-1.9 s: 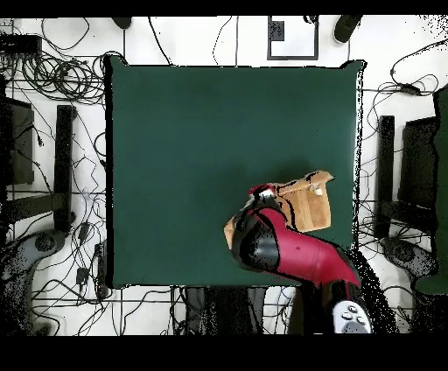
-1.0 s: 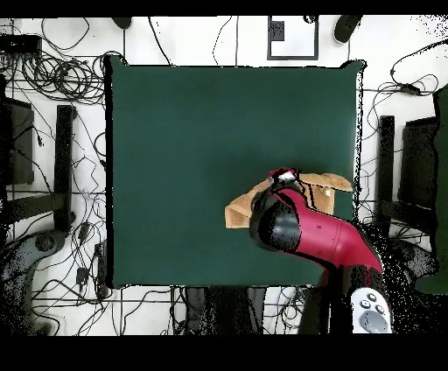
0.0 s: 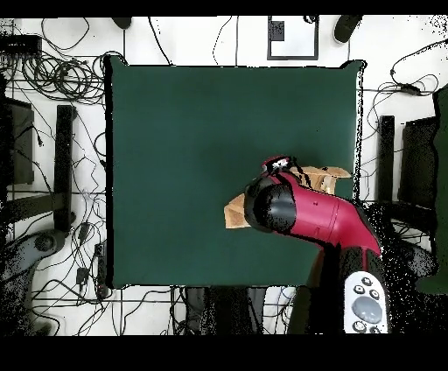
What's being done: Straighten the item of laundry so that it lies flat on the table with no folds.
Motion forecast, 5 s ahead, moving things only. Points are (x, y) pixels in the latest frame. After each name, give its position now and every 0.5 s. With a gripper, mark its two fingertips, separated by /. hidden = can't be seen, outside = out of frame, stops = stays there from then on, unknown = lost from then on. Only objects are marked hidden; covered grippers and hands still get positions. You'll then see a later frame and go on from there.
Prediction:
tan towel: (286, 197) (286, 195) (288, 198) (295, 200) (302, 188) (307, 189) (315, 193) (314, 205) (330, 174) (348, 141) (359, 126)
robot gripper: (282, 180)/(288, 179) (285, 184)/(290, 182) (291, 194)/(297, 191) (304, 203)/(309, 200) (316, 204)/(321, 201) (322, 205)/(328, 202) (330, 210)/(336, 207) (328, 220)/(334, 218) (356, 187)/(361, 185) (372, 141)/(377, 143) (386, 114)/(391, 118)

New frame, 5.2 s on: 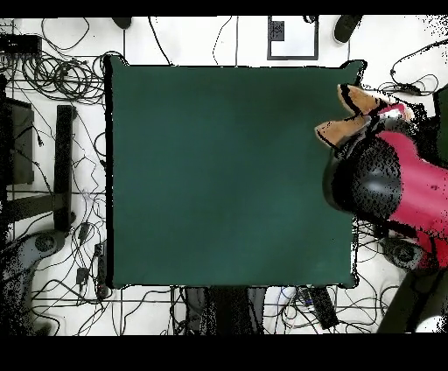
tan towel: (362, 124) (350, 85) (335, 95) (339, 119) (348, 133) (342, 138) (329, 144) (323, 157) (326, 166) (323, 172) (312, 167)
robot gripper: (390, 109)/(395, 113) (372, 72)/(377, 76) (368, 87)/(373, 90) (372, 118)/(377, 122) (375, 135)/(380, 139) (365, 143)/(368, 148) (351, 152)/(354, 157) (345, 165)/(346, 170) (348, 177)/(349, 183) (343, 182)/(344, 187) (328, 179)/(328, 185)

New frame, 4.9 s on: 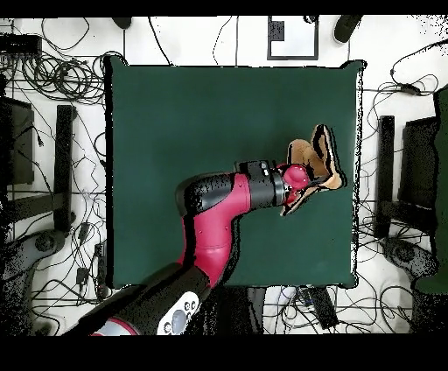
tan towel: (314, 167) (304, 164) (304, 165) (304, 166) (303, 167) (302, 168) (302, 170) (295, 176) (297, 175) (296, 176) (293, 181)
robot gripper: (332, 178)/(333, 183) (311, 184)/(311, 190) (305, 188)/(306, 194) (297, 189)/(298, 195) (288, 191)/(288, 196) (288, 192)/(288, 198) (291, 197)/(291, 203) (297, 202)/(298, 208) (298, 199)/(300, 207) (298, 200)/(304, 214) (309, 217)/(318, 228)

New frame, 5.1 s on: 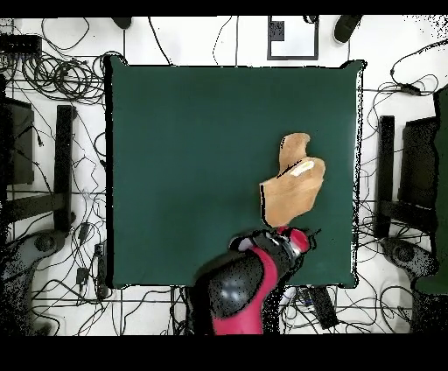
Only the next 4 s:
robot gripper: (311, 220)/(321, 230) (346, 246)/(357, 256) (360, 251)/(371, 260) (374, 247)/(386, 256) (372, 237)/(385, 245) (362, 228)/(375, 236) (338, 231)/(350, 240) (319, 239)/(331, 247) (323, 227)/(335, 235)

